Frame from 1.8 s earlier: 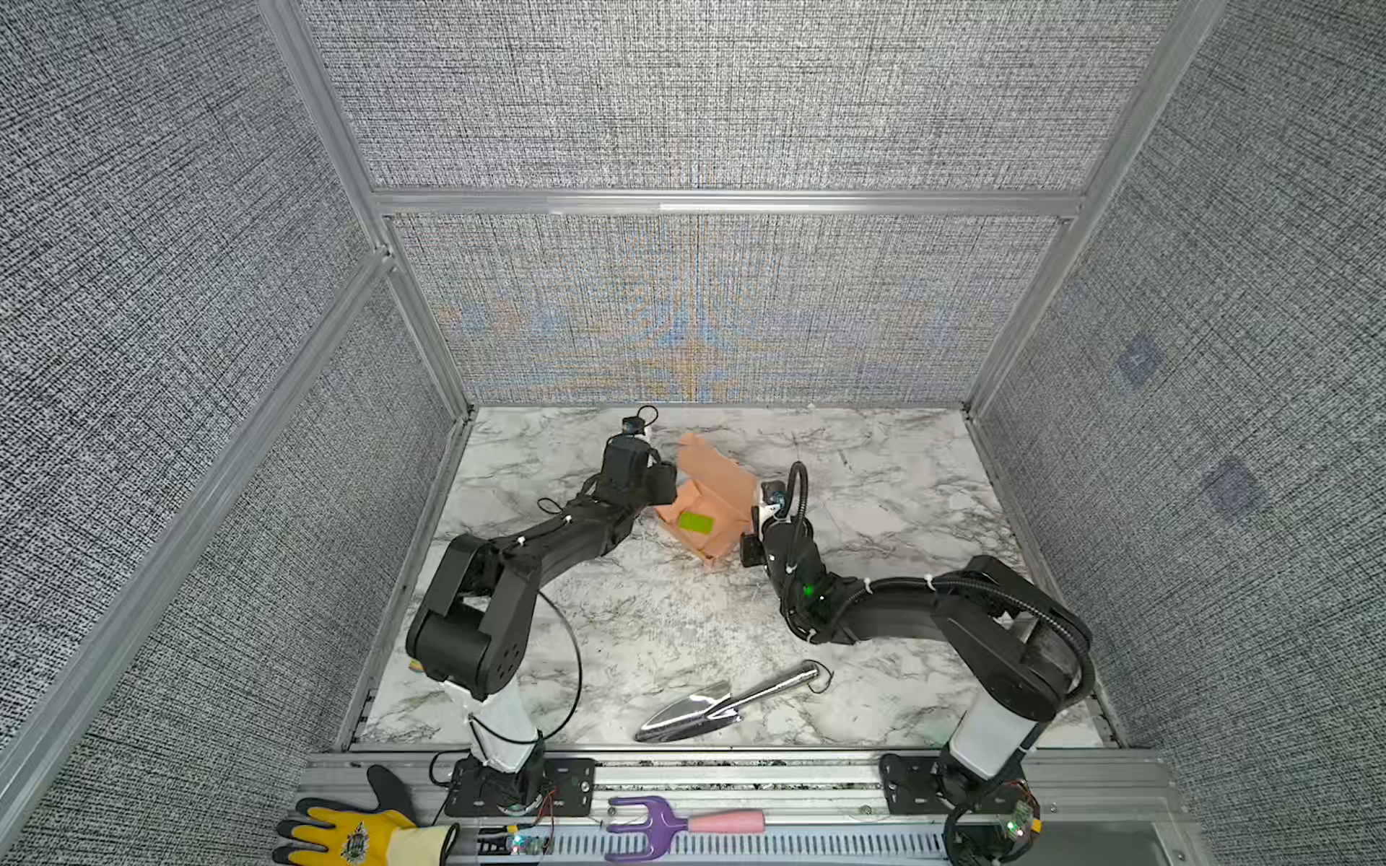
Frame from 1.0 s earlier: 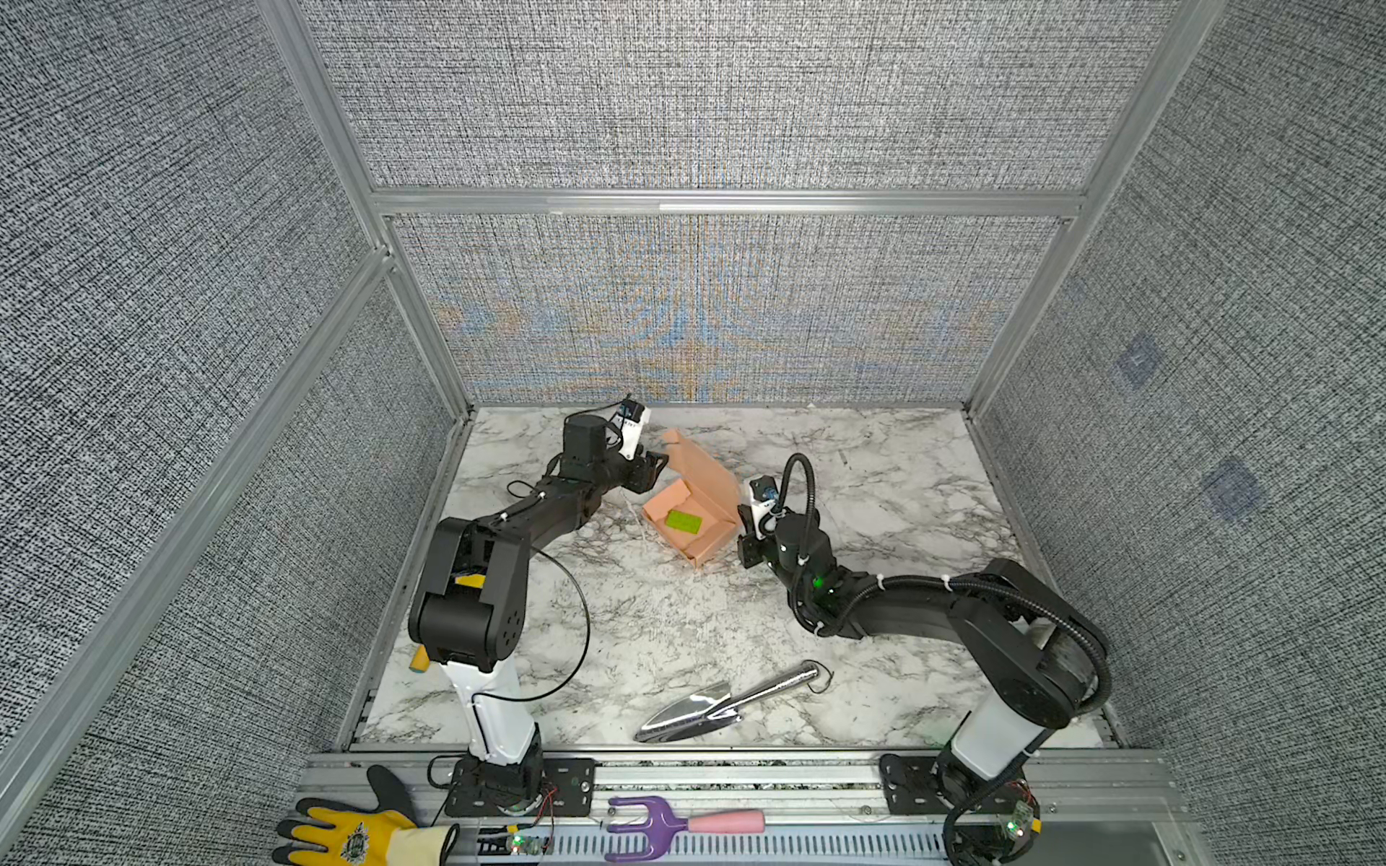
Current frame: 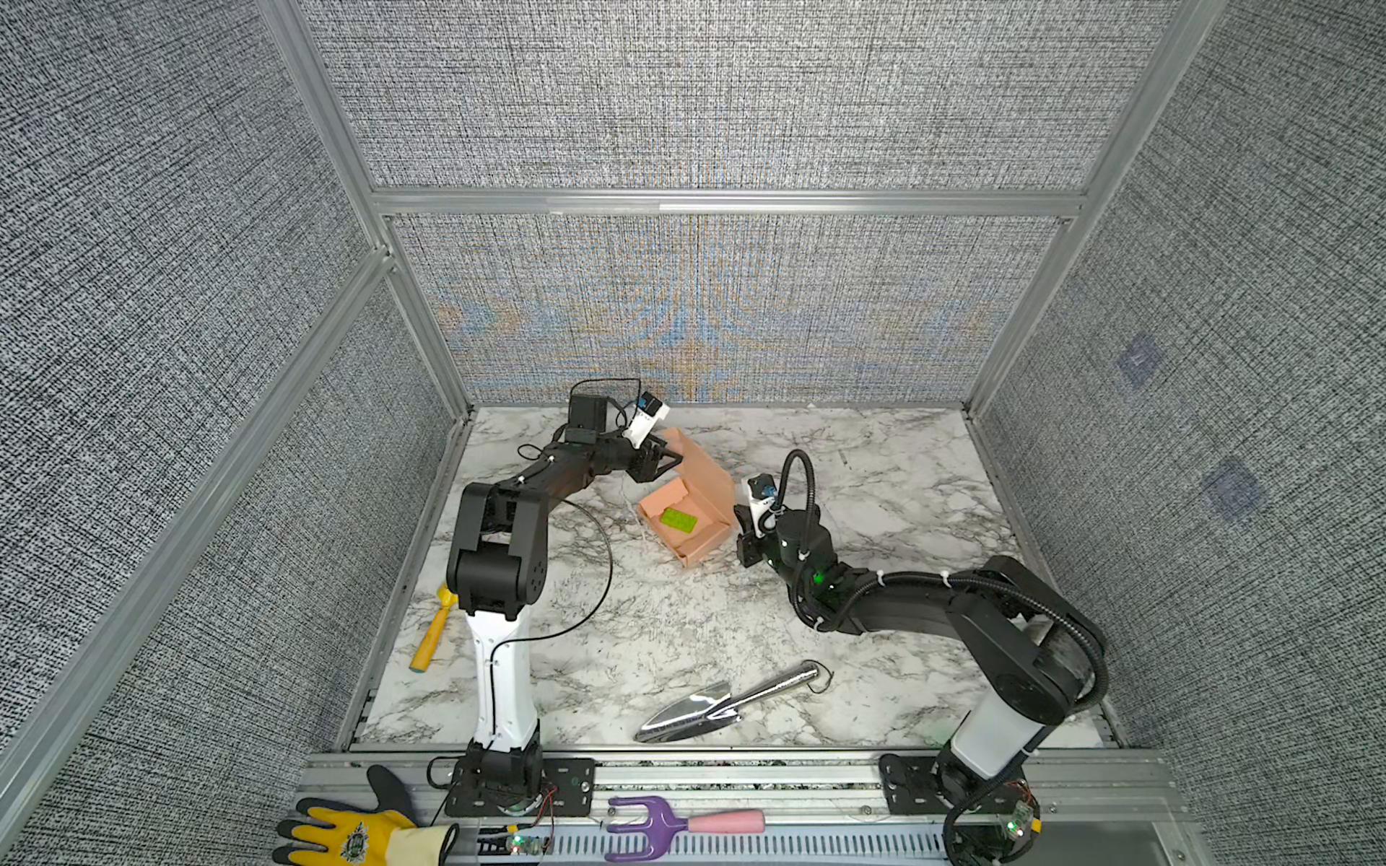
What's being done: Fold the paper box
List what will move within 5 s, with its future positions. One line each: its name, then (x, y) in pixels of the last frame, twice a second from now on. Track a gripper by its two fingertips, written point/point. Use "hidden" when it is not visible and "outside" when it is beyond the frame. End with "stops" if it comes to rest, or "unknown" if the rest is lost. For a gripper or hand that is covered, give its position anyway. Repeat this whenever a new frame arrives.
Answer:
salmon paper box: (689, 498) (691, 494) (693, 490) (696, 484) (694, 488) (695, 481) (700, 484) (708, 489) (714, 493) (719, 501) (725, 511)
robot's left gripper: (667, 445)/(681, 458) (671, 452)/(678, 459) (676, 447)/(677, 448) (661, 450)/(661, 450) (652, 465)/(652, 465) (647, 470)/(648, 470) (648, 478)/(648, 478) (660, 478)/(661, 478) (665, 481)/(665, 481) (671, 492)/(672, 492) (685, 498)/(685, 498)
robot's right gripper: (737, 507)/(738, 506) (741, 503)/(743, 503) (742, 502)/(744, 501) (749, 475)/(750, 475) (731, 472)/(739, 470) (761, 470)/(778, 469) (766, 435)/(780, 437) (754, 440)/(763, 442) (765, 472)/(772, 475) (764, 477)/(770, 479) (763, 497)/(770, 497)

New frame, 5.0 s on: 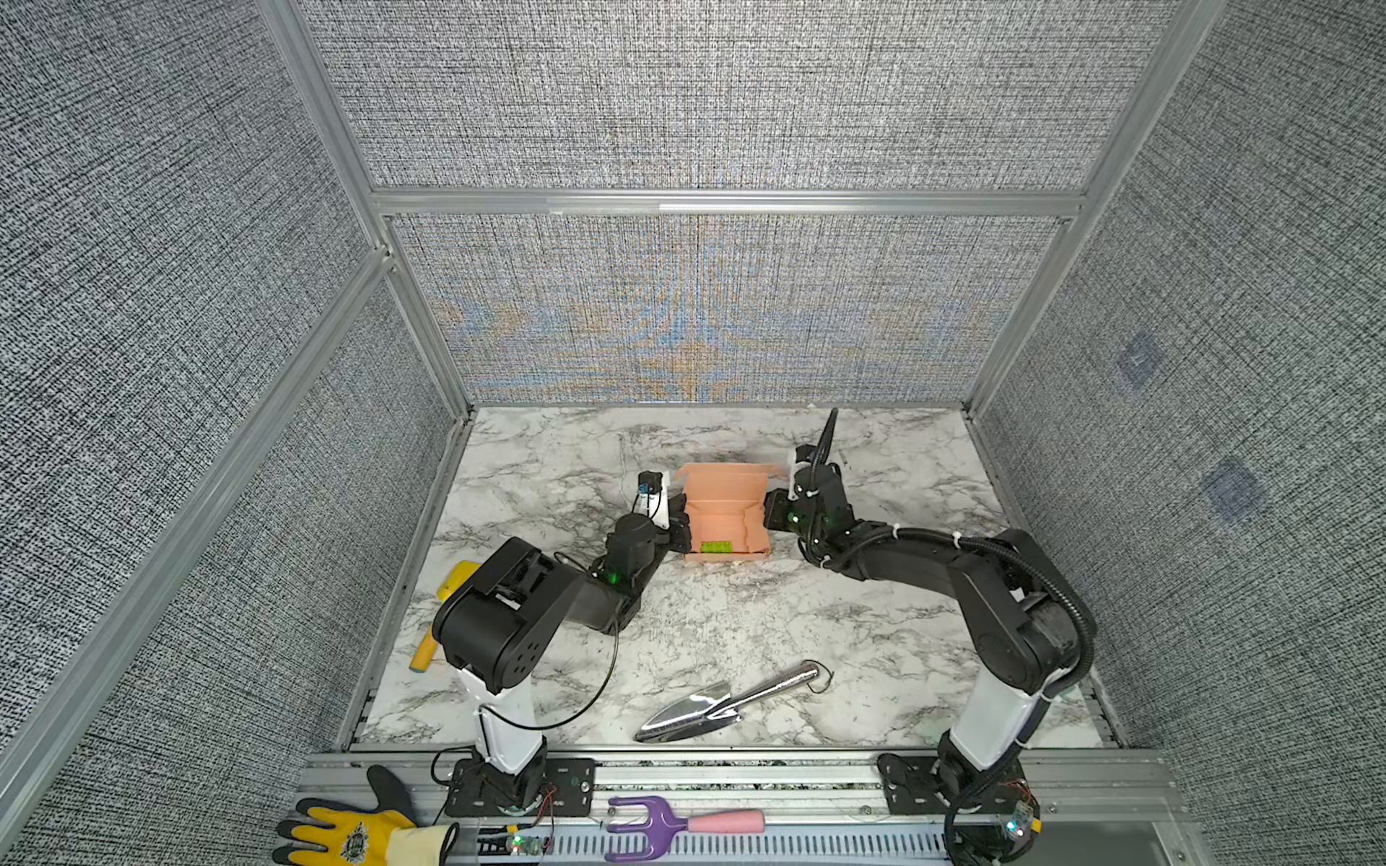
salmon paper box: (725, 511) (738, 526) (754, 539) (741, 538) stops
robot's left gripper: (685, 498)/(685, 498) (697, 518)/(698, 518) (705, 536)/(705, 536) (693, 525)/(694, 525) (689, 529)/(689, 529) (693, 530)/(694, 530) (696, 531)/(696, 531) (696, 530)/(696, 530) (709, 523)/(710, 523) (703, 512)/(713, 517) (703, 500)/(706, 502)
robot's right gripper: (763, 497)/(770, 497) (774, 517)/(779, 517) (775, 528)/(780, 527) (783, 525)/(788, 523) (798, 521)/(814, 516) (782, 517)/(795, 509) (786, 520)/(790, 518) stops

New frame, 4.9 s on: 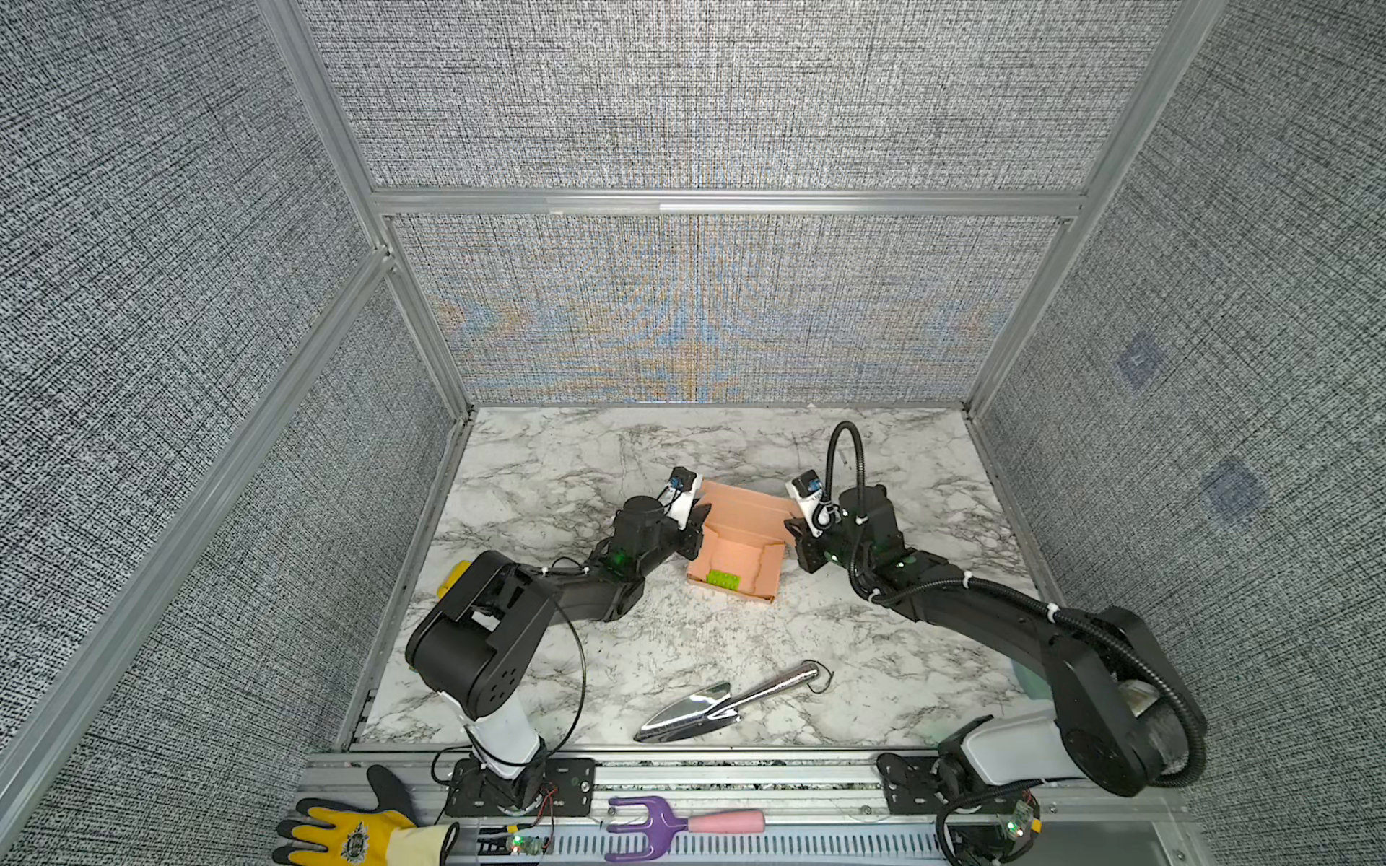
robot's left gripper: (700, 502)/(709, 507) (702, 501)/(703, 502) (700, 505)/(701, 505) (698, 503)/(698, 503) (694, 508)/(694, 508) (690, 506)/(691, 506) (693, 499)/(693, 499) (694, 511)/(695, 511) (695, 526)/(696, 526) (697, 532)/(698, 532) (689, 542)/(705, 547)

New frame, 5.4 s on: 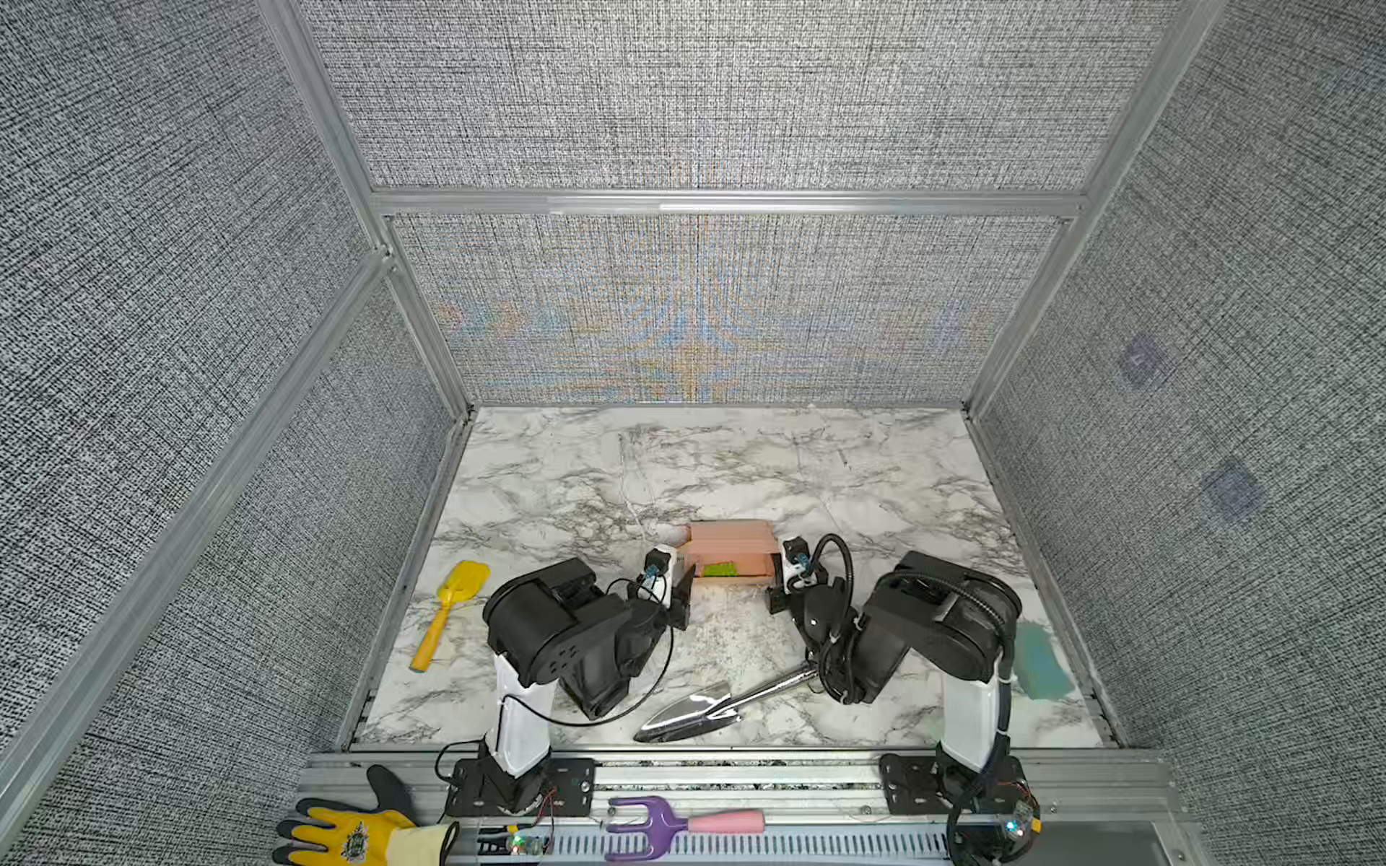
robot's left gripper: (674, 561)/(693, 568) (653, 542)/(672, 546) (677, 496)/(694, 500) (695, 534)/(706, 537) (698, 535)/(707, 538) (700, 534)/(709, 536) (702, 532)/(711, 534) (698, 535)/(709, 538) (698, 523)/(712, 527) (687, 541)/(700, 544) (688, 549)/(696, 550)
robot's right gripper: (773, 549)/(774, 549) (772, 550)/(773, 549) (769, 549)/(770, 549) (766, 554)/(767, 553) (753, 566)/(780, 553) (752, 589)/(780, 573) (757, 571)/(789, 561) (771, 554)/(800, 551) (758, 545)/(786, 540) stops

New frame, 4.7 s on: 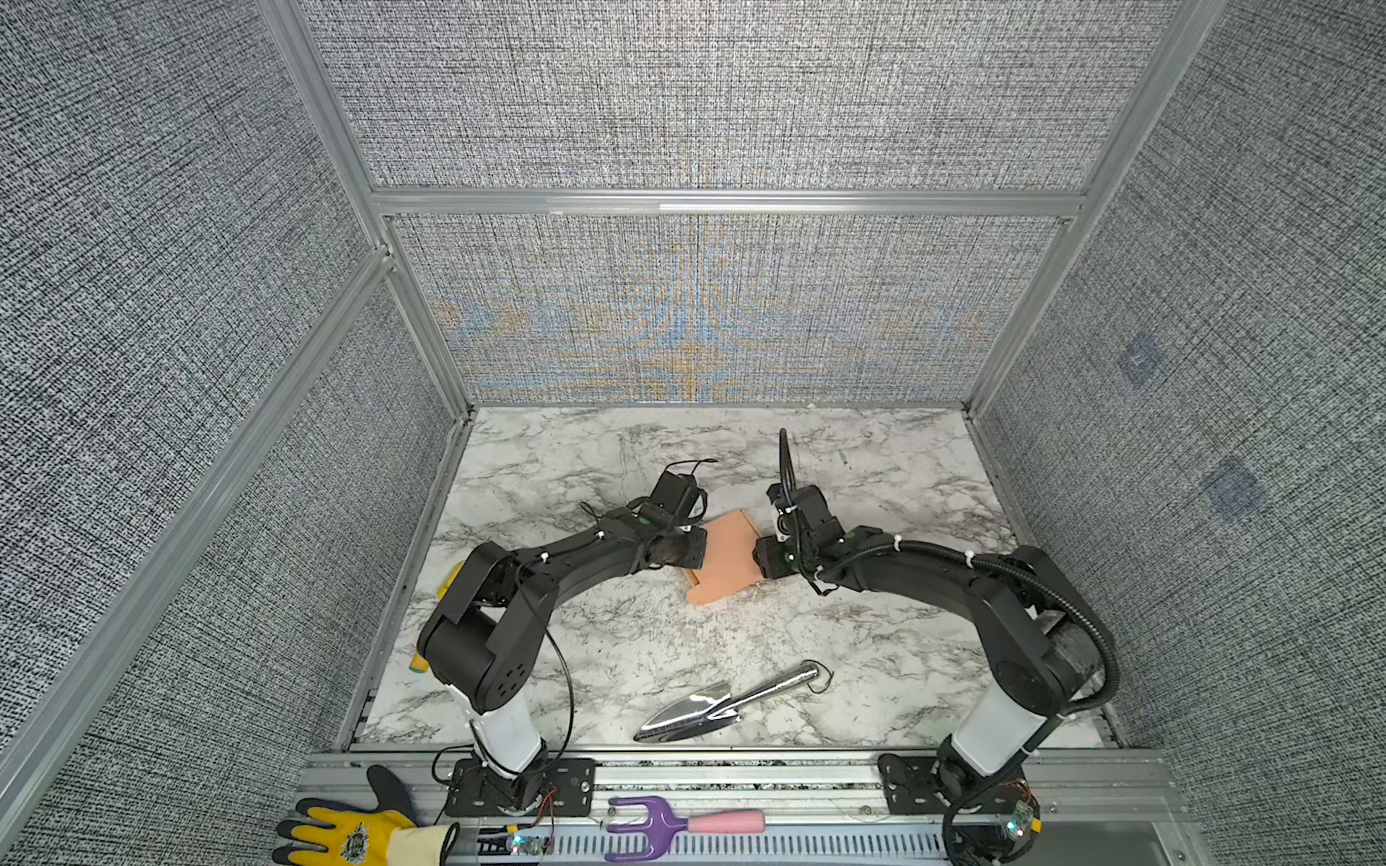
robot's left gripper: (687, 548)/(698, 550) (684, 545)/(693, 546) (668, 560)/(669, 560) (678, 552)/(678, 552) (671, 528)/(671, 528) (701, 521)/(701, 521) (703, 523)/(703, 523) (697, 520)/(707, 521) (676, 527)/(693, 528) (678, 563)/(694, 564) (685, 564)/(702, 566)

